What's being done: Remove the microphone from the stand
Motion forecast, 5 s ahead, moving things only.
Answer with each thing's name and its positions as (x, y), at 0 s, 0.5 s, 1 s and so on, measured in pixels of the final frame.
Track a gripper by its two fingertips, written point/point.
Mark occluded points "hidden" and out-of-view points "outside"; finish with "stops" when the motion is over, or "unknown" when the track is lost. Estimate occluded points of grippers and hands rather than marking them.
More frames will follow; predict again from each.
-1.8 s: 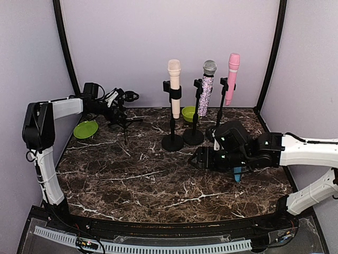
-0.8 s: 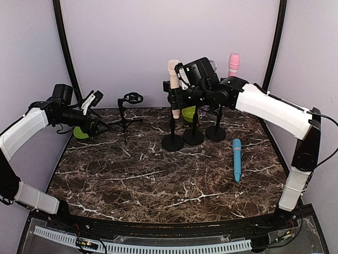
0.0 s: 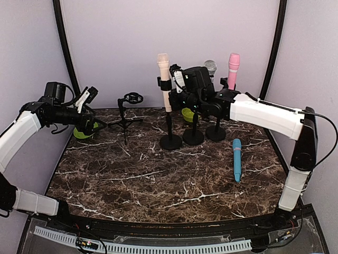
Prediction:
beige microphone: (165, 81) (165, 88) (166, 89) (167, 89) (166, 89) (157, 93) (147, 106) (139, 115) (135, 119) stops
black round-base stand with ring clip: (168, 117) (168, 123) (168, 123) (168, 123) (168, 123) (161, 128) (150, 143) (141, 152) (137, 155) stops
robot's left gripper: (96, 114)/(105, 125) (93, 111)/(103, 124) (93, 113)/(103, 126) (93, 111)/(102, 125) (93, 113)/(101, 127) (93, 114)/(101, 129) (94, 112)/(100, 128) (102, 109)/(103, 126) (122, 107)/(118, 126) (131, 105)/(125, 123) (132, 108)/(122, 127)
robot's right gripper: (170, 95)/(172, 94) (164, 99)/(178, 95) (156, 97)/(175, 93) (160, 94)/(175, 92) (161, 91)/(172, 89) (152, 96)/(163, 93) (143, 106)/(153, 101) (131, 127)/(142, 118) (125, 122)/(142, 106) (121, 120)/(131, 110) (126, 117)/(131, 111)

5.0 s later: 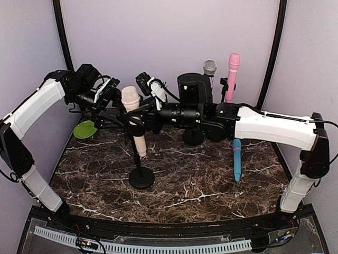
beige microphone: (136, 120) (136, 122) (139, 115) (179, 81) (208, 115) (219, 153) (218, 155) (219, 160) (220, 163) (217, 164) (212, 165)
robot's left gripper: (132, 108)/(122, 127) (130, 117)/(124, 126) (130, 117)/(125, 127) (131, 116)/(127, 125) (131, 111)/(126, 127) (127, 106)/(123, 128) (119, 110)/(117, 133) (119, 111)/(118, 133) (120, 112)/(120, 133) (116, 111)/(117, 129) (107, 106)/(110, 121)
robot's right gripper: (126, 117)/(131, 111) (127, 118)/(131, 112) (131, 111)/(136, 106) (177, 56)/(183, 52) (204, 105)/(211, 104) (218, 144)/(224, 145) (215, 145)/(221, 146) (215, 151)/(222, 152) (214, 149)/(227, 151) (182, 145)/(197, 140) (141, 164)/(155, 156)

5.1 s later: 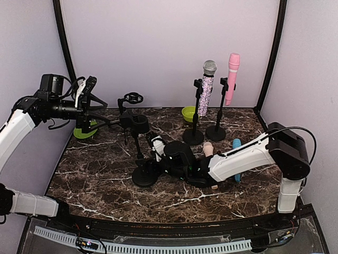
black round-base stand with ring clip: (140, 154) (138, 153) (139, 150) (128, 131) (118, 121) (116, 119) (117, 116) (117, 116) (117, 116) (116, 115) (113, 112)
robot's left gripper: (107, 106)/(109, 121) (105, 105)/(108, 121) (105, 106)/(107, 121) (113, 139)/(112, 152) (119, 147)/(116, 154) (118, 149)/(117, 150) (119, 146)/(118, 148) (119, 145)/(119, 147) (120, 145)/(119, 147) (119, 143)/(118, 144) (116, 144)/(114, 145)
robot's right gripper: (136, 162)/(151, 153) (131, 161)/(138, 155) (138, 161)/(141, 158) (120, 140)/(123, 137) (109, 136)/(112, 134) (106, 135)/(112, 132) (110, 117)/(121, 117) (112, 123)/(124, 122) (111, 125)/(116, 125) (111, 122)/(115, 122) (109, 121)/(110, 121)

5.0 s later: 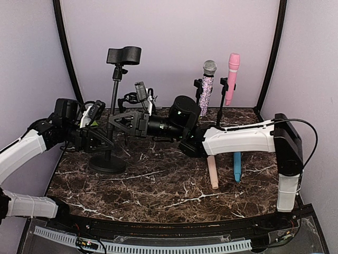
black round-base stand with ring clip: (112, 112) (113, 107) (114, 120) (118, 124) (132, 126) (152, 123) (150, 117) stops
robot's left gripper: (116, 144)/(113, 145) (118, 138)/(116, 140) (119, 135)/(118, 137) (120, 137)/(119, 140) (113, 123)/(114, 134) (98, 125)/(103, 132) (96, 126)/(101, 133) (97, 125)/(101, 132) (94, 120)/(100, 126) (86, 115)/(96, 121) (84, 121)/(94, 129)
robot's right gripper: (109, 121)/(110, 121) (105, 117)/(115, 116) (107, 122)/(115, 121) (111, 126)/(115, 125) (130, 126)/(134, 124) (148, 123)/(152, 122) (147, 116)/(151, 115) (143, 120)/(157, 116) (148, 120)/(167, 115) (178, 131)/(199, 127) (201, 93)/(222, 92)

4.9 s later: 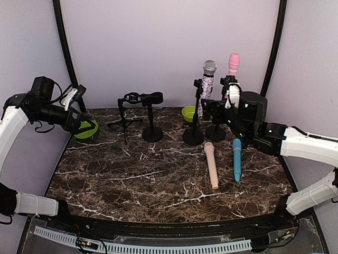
glitter microphone with silver head: (206, 88) (206, 88) (206, 88) (206, 88) (206, 87) (199, 91) (178, 108) (156, 124) (154, 127) stops
black round-base stand with spring clamp: (195, 116) (195, 116) (195, 116) (195, 116) (195, 116) (189, 121) (167, 144) (149, 160) (145, 164) stops
robot's left gripper: (85, 119)/(94, 126) (86, 122)/(95, 130) (86, 122)/(95, 131) (86, 122)/(95, 131) (85, 121)/(94, 130) (85, 121)/(94, 130) (84, 118)/(92, 130) (88, 116)/(92, 131) (110, 118)/(107, 136) (134, 111)/(128, 131) (139, 119)/(131, 134)
robot's right gripper: (201, 101)/(222, 100) (198, 85)/(217, 83) (197, 88)/(211, 85) (199, 84)/(211, 83) (201, 85)/(210, 84) (195, 87)/(204, 85) (170, 108)/(179, 104) (148, 126)/(157, 119) (140, 131)/(157, 116) (144, 116)/(156, 103) (142, 123)/(151, 112)

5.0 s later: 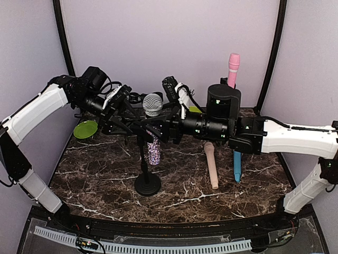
glitter microphone with silver head: (153, 128) (153, 128) (158, 131) (162, 133) (166, 132) (169, 135) (172, 129) (205, 95) (229, 137) (228, 148) (227, 155)
black round-base stand with spring clamp: (145, 164) (145, 164) (151, 162) (158, 161) (160, 161) (162, 161) (161, 161) (159, 160) (156, 154) stops
robot's left gripper: (139, 119)/(131, 134) (140, 123)/(132, 136) (138, 127)/(138, 128) (145, 116)/(134, 139) (160, 113)/(148, 135) (160, 122)/(155, 130) (158, 121)/(153, 130) (152, 121)/(148, 129) (151, 113)/(146, 132) (147, 106)/(145, 130) (120, 98)/(123, 116)
robot's right gripper: (142, 123)/(151, 112) (143, 121)/(150, 112) (144, 122)/(150, 115) (148, 120)/(154, 112) (155, 118)/(160, 111) (159, 120)/(163, 113) (161, 116)/(166, 108) (201, 70)/(208, 66) (225, 119)/(233, 120) (223, 133)/(231, 133) (221, 139)/(229, 139)

